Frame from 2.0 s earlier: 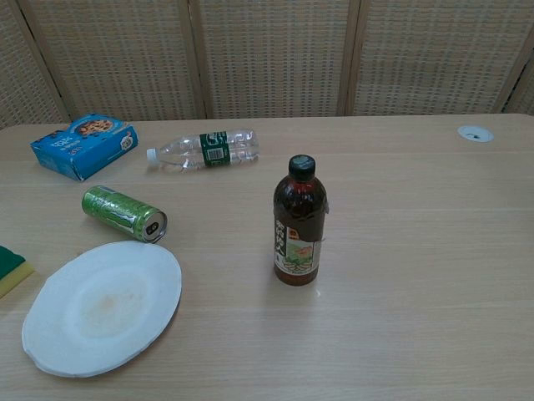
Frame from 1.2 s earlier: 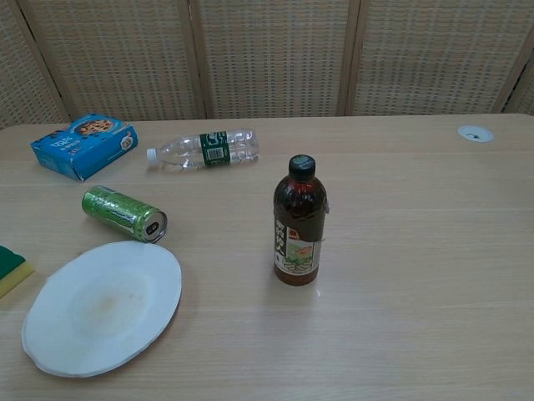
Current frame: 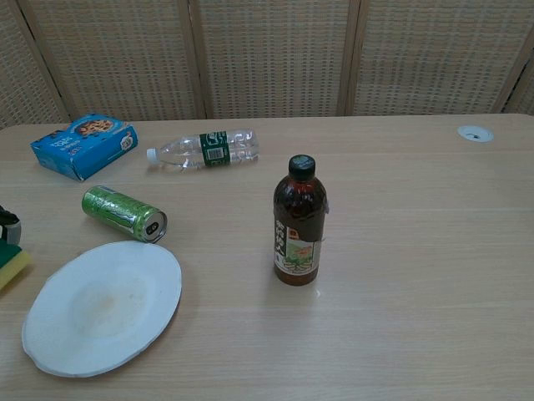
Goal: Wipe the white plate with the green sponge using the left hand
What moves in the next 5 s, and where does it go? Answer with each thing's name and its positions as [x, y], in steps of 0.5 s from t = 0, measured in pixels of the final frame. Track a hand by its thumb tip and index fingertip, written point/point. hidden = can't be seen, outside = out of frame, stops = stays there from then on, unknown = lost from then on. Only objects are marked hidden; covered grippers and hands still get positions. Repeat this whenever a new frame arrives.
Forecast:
green and yellow sponge: [2, 264] [49, 254] [85, 301] [125, 284] [136, 268] [111, 287] [96, 305] [151, 260] [155, 273] [136, 265] [129, 269]
white plate: [103, 308] [103, 308] [103, 308] [123, 295] [122, 295] [103, 305] [105, 303] [143, 282] [142, 283] [125, 299] [123, 299]
green drink can: [124, 214] [124, 214] [124, 214] [134, 204] [145, 193] stops
five-fingered robot hand: [0, 288]/[12, 245] [28, 280]/[72, 234] [62, 327]/[115, 285] [108, 311]/[155, 270] [120, 296]/[165, 256] [92, 316]/[142, 277] [76, 331]/[130, 290] [140, 287]/[179, 248] [139, 297]/[183, 262] [121, 293]/[165, 256] [113, 294]/[156, 259]

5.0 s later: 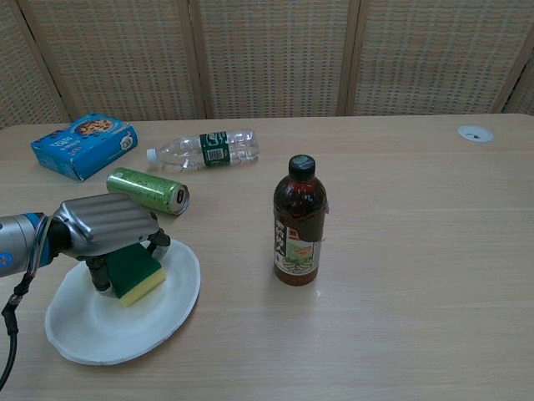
green and yellow sponge: [129, 269] [134, 283] [125, 277] [122, 270] [131, 279] [118, 258] [98, 265] [120, 273] [132, 255] [88, 214] [47, 226]
white plate: [123, 299] [115, 297] [111, 293] [109, 287] [117, 297] [107, 278] [107, 278] [124, 272] [155, 277] stops
five-fingered robot hand: [113, 294]/[156, 259] [117, 307]/[163, 270] [108, 301]/[154, 264] [106, 293]/[149, 256] [114, 303]/[159, 267] [103, 282]/[143, 247] [85, 294]/[128, 256] [110, 299]/[151, 261] [123, 280]/[160, 241] [84, 236]/[114, 196] [47, 241]/[76, 196]

